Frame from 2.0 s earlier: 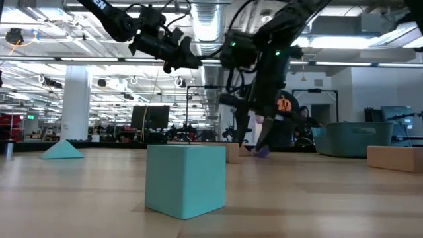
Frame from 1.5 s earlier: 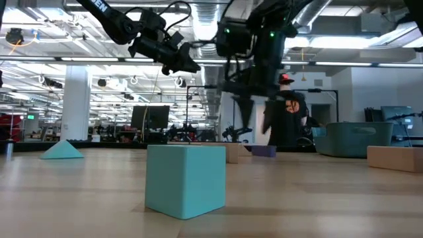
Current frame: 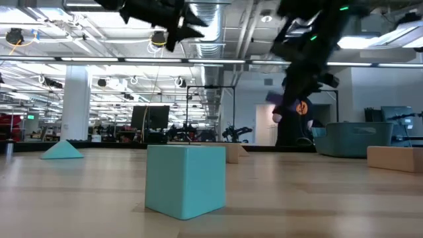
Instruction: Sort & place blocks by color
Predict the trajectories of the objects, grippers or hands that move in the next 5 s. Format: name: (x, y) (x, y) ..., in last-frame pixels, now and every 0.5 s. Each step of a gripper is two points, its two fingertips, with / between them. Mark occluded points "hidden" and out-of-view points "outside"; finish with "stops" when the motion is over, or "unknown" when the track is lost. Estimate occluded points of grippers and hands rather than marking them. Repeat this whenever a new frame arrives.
purple block: (281, 101) (278, 43) (269, 7) hidden hidden hidden hidden hidden hidden hidden hidden
robot's left gripper: (207, 33)/(210, 24) outside outside outside outside outside outside outside outside outside outside
robot's right gripper: (282, 107)/(285, 108) (276, 34)/(277, 38) outside outside outside/(241, 9) (161, 18)/(169, 39) (90, 13)/(102, 31) (80, 19)/(93, 37) (31, 72)/(47, 88) (31, 89)/(44, 100) (36, 99)/(49, 106)

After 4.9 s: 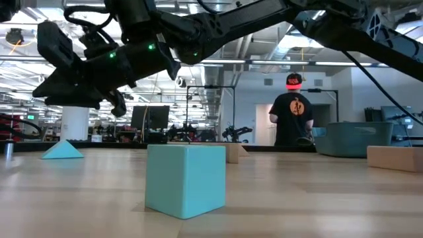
clear plastic bin: hidden hidden hidden hidden hidden (15, 134) (11, 132) (7, 130) (3, 129) stops
robot's left gripper: outside (4, 70)/outside (13, 112)/outside outside outside (60, 127)/(48, 129) (71, 112)/(65, 115) (21, 124)/(6, 120) (12, 138)/(4, 141) (29, 140)/(6, 143) (12, 153)/outside
robot's right gripper: (34, 92)/(47, 100) (78, 64)/(88, 69) (160, 54)/(165, 56) (225, 43)/(229, 47) (227, 39)/(231, 44) (225, 39)/(230, 43) (223, 37)/(228, 41) (222, 37)/(227, 41) (221, 44)/(225, 48) stops

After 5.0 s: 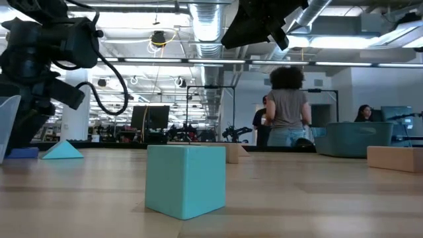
purple block: (21, 153) (35, 146) hidden hidden hidden hidden hidden hidden hidden hidden hidden
clear plastic bin: (3, 129) (9, 130) (11, 131) (10, 131) (8, 130) stops
robot's left gripper: (12, 153)/outside (38, 151)/(36, 153) (57, 124)/(55, 125) (55, 63)/(51, 58) outside outside outside (78, 84)/(82, 81) (68, 125)/(74, 123) (59, 146)/(68, 145) (60, 156)/(62, 155)
robot's right gripper: (220, 43)/(225, 47) (219, 42)/(224, 47) (215, 35)/(220, 40) (215, 35)/(220, 40) (215, 39)/(219, 44) (215, 42)/(219, 47) (211, 52)/(215, 57) (199, 29)/(201, 36) (199, 21)/(201, 29) (199, 19)/(202, 28) (199, 7)/(202, 17)

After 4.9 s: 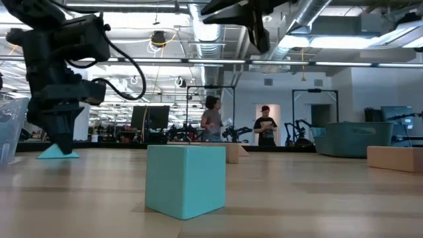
teal triangular block: (57, 151) (89, 127) (142, 85) (196, 56) (233, 41) (235, 48) (237, 44) (240, 41) (286, 70) (332, 103) hidden
robot's left gripper: (61, 154)/(66, 153) (77, 151)/(78, 149) (156, 79)/(155, 74) (211, 31)/(213, 28) (240, 42)/(242, 43) (245, 35)/(247, 36) (245, 33)/(246, 33) (245, 32)/(247, 32) (233, 48)/(238, 48) (223, 89)/(229, 86) (218, 92)/(222, 90)
robot's right gripper: (200, 13)/(203, 23) (205, 9)/(209, 19) (220, 10)/(226, 23) (239, 18)/(249, 41) (237, 22)/(244, 45) (235, 27)/(243, 48) (236, 31)/(241, 45) (236, 33)/(239, 41) (258, 59)/(261, 63) (333, 101)/(338, 100) (341, 122)/(354, 122)

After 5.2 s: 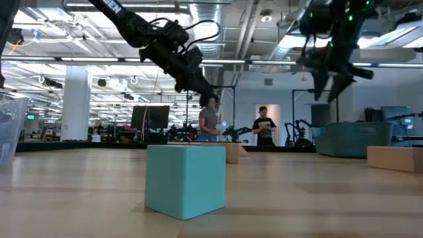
teal cube: (185, 180) (185, 180) (185, 180) (185, 180) (185, 180) (185, 180) (185, 180) (185, 180) (192, 178) (223, 124) (253, 70)
robot's left gripper: (208, 95)/(212, 93) (204, 86)/(208, 81) (207, 84)/(210, 78) (228, 63)/(231, 53) (209, 85)/(215, 75) (194, 58)/(200, 39) (191, 64)/(164, 35) (202, 170)/(145, 172) (200, 177)/(181, 180) (250, 80)/(255, 76) (261, 51)/(265, 48)
robot's right gripper: (316, 102)/(329, 104) (336, 121)/(340, 122) (339, 115)/(342, 115) (337, 74)/(339, 76) (339, 66)/(339, 69) (338, 69)/(337, 74) (336, 29)/(328, 49) (338, 35)/(325, 71) (327, 24)/(316, 63) (304, 39)/(313, 78) (267, 32)/(275, 68)

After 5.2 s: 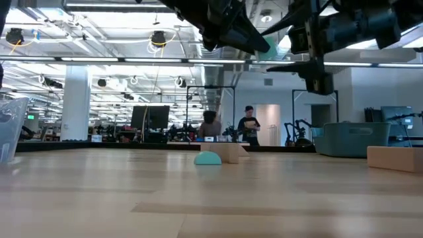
teal cube: (266, 49) (258, 59) (251, 57) (251, 60) (254, 54) (259, 67) (264, 81) (292, 86) (336, 111) hidden hidden
robot's left gripper: (261, 53)/(265, 50) (254, 64)/(258, 61) (256, 66)/(259, 64) (254, 68)/(257, 67) (259, 62)/(263, 61) (256, 62)/(261, 61) (229, 82)/(241, 78) (217, 99)/(229, 93) (218, 99)/(228, 93) (207, 117)/(214, 113) (216, 121)/(217, 118)
robot's right gripper: (258, 35)/(265, 71) (253, 54)/(258, 75) (248, 45)/(251, 68) (247, 53)/(249, 66) (247, 43)/(250, 67) (246, 46)/(248, 61) (250, 72)/(254, 83) (283, 79)/(289, 88) (333, 113)/(344, 116) (333, 121)/(351, 124) (298, 95)/(311, 105)

